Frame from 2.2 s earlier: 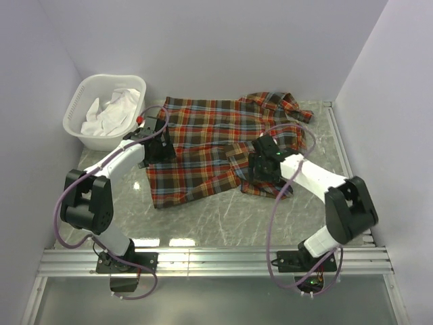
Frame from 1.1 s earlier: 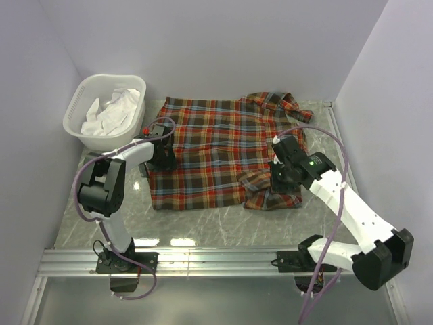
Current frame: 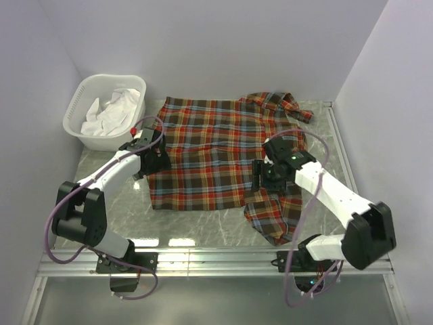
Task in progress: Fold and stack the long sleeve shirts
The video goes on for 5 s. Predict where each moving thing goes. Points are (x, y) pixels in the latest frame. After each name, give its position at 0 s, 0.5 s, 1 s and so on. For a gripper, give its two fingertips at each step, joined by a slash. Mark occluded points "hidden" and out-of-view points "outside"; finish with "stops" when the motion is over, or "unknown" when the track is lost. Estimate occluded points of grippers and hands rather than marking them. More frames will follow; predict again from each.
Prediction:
robot's left gripper: (144, 177)/(165, 169) (146, 182)/(167, 175) (146, 182)/(167, 175) (145, 183)/(167, 176) (145, 182)/(166, 175) (151, 160)/(172, 151) (160, 166)/(179, 158) (160, 166)/(179, 157) (158, 181)/(179, 171) (152, 205)/(173, 196) (150, 208)/(171, 199)
robot's right gripper: (253, 191)/(269, 192) (266, 188)/(281, 194) (267, 193)/(270, 194) (250, 199)/(250, 199) (229, 239)/(233, 235) (254, 173)/(269, 177) (275, 178)/(283, 187) (284, 183)/(291, 194) (286, 183)/(297, 192) (279, 186)/(291, 192) (276, 190)/(288, 197)

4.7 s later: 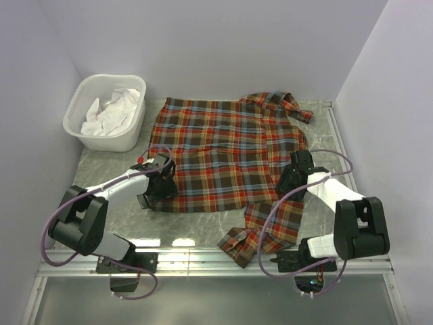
plaid long sleeve shirt: (231, 164) (230, 165) (230, 165) (230, 165) (230, 165) (230, 165) (230, 165) (231, 163) (233, 155) stops
robot's left gripper: (151, 207)/(172, 198) (147, 211)/(169, 202) (147, 215)/(166, 201) (150, 220)/(167, 204) (155, 216)/(162, 209) (157, 214)/(160, 211) (153, 213)/(156, 211) (149, 200)/(149, 200) (146, 172)/(146, 172) (152, 156)/(152, 156) (153, 153)/(153, 153)
robot's right gripper: (277, 191)/(289, 198) (275, 191)/(288, 199) (288, 187)/(305, 202) (298, 196)/(311, 213) (295, 194)/(306, 209) (293, 196)/(301, 206) (297, 204)/(297, 204) (300, 194)/(300, 194) (299, 173)/(299, 173) (294, 171)/(294, 171) (293, 171)/(293, 171)

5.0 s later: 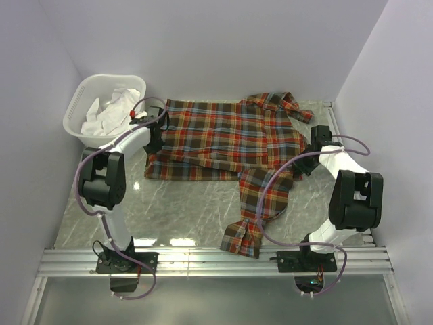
plaid long sleeve shirt: (233, 152) (233, 152) (233, 152) (233, 152) (233, 152) (233, 152) (232, 147) (229, 141) stops
robot's left gripper: (153, 153)/(153, 153) (144, 150)/(158, 142) (130, 156)/(151, 144) (129, 165)/(150, 154) (127, 165)/(149, 154) (126, 165)/(148, 154) (126, 165)/(148, 154) (129, 165)/(151, 155) (132, 167)/(153, 157) stops
robot's right gripper: (293, 171)/(293, 171) (290, 156)/(303, 167) (257, 191)/(275, 195) (240, 223)/(257, 216) (230, 245)/(242, 232) (231, 244)/(234, 241) (238, 213)/(238, 213) (268, 138)/(268, 138) (270, 98)/(270, 98) (265, 100)/(265, 100) (237, 143)/(237, 143)

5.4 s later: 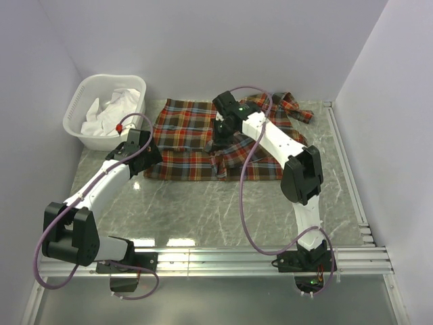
robot's left gripper: (135, 169)/(156, 159) (135, 169)/(156, 159) (135, 169)/(156, 160) (149, 157)/(168, 148) (166, 162)/(182, 152) (170, 162)/(185, 153) (172, 161)/(184, 154) (175, 157)/(180, 154) (176, 153)/(176, 153) (173, 142)/(173, 142) (167, 142)/(173, 140)
robot's right gripper: (213, 151)/(213, 151) (198, 149)/(198, 149) (178, 149)/(188, 153) (215, 138)/(226, 141) (274, 159)/(283, 169) (284, 166)/(288, 177) (285, 168)/(289, 179) stops

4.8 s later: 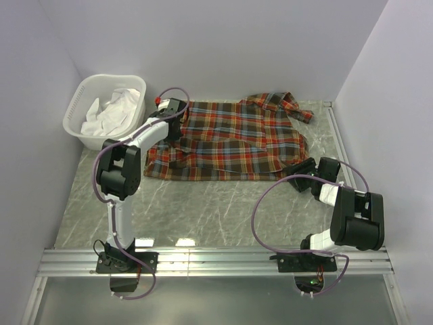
plaid long sleeve shirt: (228, 140) (228, 140) (228, 140) (227, 141) (214, 154) (212, 156) (211, 157) stops
robot's left gripper: (171, 140)/(171, 140) (160, 137)/(179, 131) (179, 156)/(193, 150) (169, 169)/(180, 161) (158, 192)/(173, 180) (168, 163)/(180, 152) (167, 169)/(175, 159) (156, 173)/(165, 160) (148, 188)/(156, 177) (140, 205)/(148, 192) (138, 208)/(145, 196)
robot's right gripper: (285, 169)/(289, 179) (291, 155)/(298, 165) (259, 143)/(264, 148) (275, 159)/(276, 164) (283, 157)/(287, 163) (230, 138)/(235, 142) (222, 152)/(226, 157) (241, 154)/(245, 159) (242, 151)/(247, 155) (246, 171)/(251, 175) (182, 188)/(186, 189)

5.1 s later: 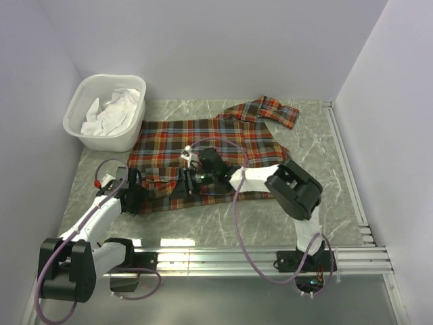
plaid long sleeve shirt: (209, 159) (209, 159) (209, 159) (209, 160) (210, 160) (210, 160) (210, 161) (210, 162) (216, 172) (225, 185) (225, 185)
robot's left gripper: (138, 208)/(145, 196) (137, 209)/(144, 196) (135, 209)/(141, 196) (131, 210)/(137, 196) (130, 210)/(137, 196) (122, 209)/(131, 193) (149, 176)/(167, 161) (168, 188)/(188, 180) (169, 202)/(190, 195) (163, 192)/(185, 182) (144, 146)/(165, 139)
robot's right gripper: (170, 198)/(175, 197) (187, 205)/(191, 205) (230, 197)/(234, 199) (260, 189)/(264, 193) (278, 186)/(282, 191) (288, 181)/(294, 187) (245, 167)/(255, 168) (232, 186)/(243, 184) (239, 208)/(251, 206) (251, 196)/(264, 196) (275, 140)/(291, 148)

